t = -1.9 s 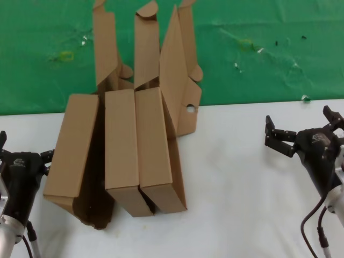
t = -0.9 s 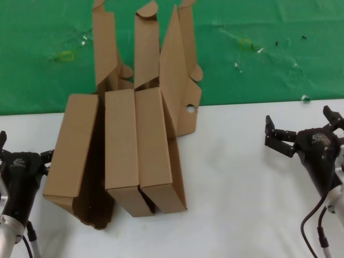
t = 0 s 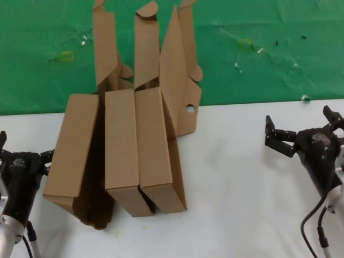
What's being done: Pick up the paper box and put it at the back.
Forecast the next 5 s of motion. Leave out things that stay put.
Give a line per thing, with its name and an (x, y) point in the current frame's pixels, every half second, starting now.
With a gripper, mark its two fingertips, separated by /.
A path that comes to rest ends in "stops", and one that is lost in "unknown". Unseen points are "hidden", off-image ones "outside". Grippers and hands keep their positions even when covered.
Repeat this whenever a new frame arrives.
open brown cardboard box: (167, 118) (167, 118) (167, 118) (167, 118) (167, 118) (167, 118) (167, 118) (167, 118) (184, 113) (205, 106) (250, 71)
left gripper: (3, 132)/(63, 137) (3, 132)/(63, 137) (3, 131)/(63, 136) (8, 128)/(63, 132) (19, 124)/(58, 126) (26, 123)/(52, 124) (31, 122)/(47, 123) (36, 122)/(42, 122) stops
right gripper: (268, 116)/(326, 106) (268, 116)/(326, 106) (270, 114)/(328, 103) (261, 117)/(316, 85) (232, 166)/(269, 106) (209, 188)/(235, 132) (189, 201)/(206, 157) (169, 214)/(178, 181) (182, 205)/(187, 184) (203, 192)/(206, 181) (245, 149)/(246, 146)

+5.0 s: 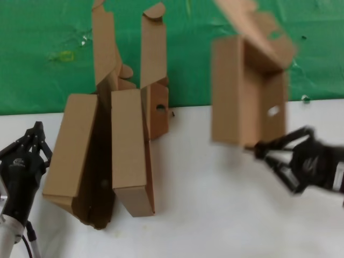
open brown cardboard box: (250, 71) (288, 52) (275, 37) (261, 43) (257, 49) stops
left gripper: (37, 122)/(41, 122) (37, 122)/(41, 122) (37, 122)/(41, 122) (37, 122)/(41, 122) (37, 122)/(41, 122) (37, 122)/(41, 122) (37, 122)/(41, 122) (37, 122)/(41, 122) (35, 122)/(44, 122) (26, 123)/(52, 123) (14, 126)/(60, 128)
right gripper: (245, 149)/(246, 146) (277, 116)/(278, 113) (273, 95)/(273, 92) (265, 98)/(265, 94) (262, 103)/(261, 98) (260, 103)/(259, 91) (258, 77)/(262, 54) (250, 21)/(267, 5) (224, 14)/(258, 0) (202, 37)/(249, 0) (203, 56)/(255, 11)

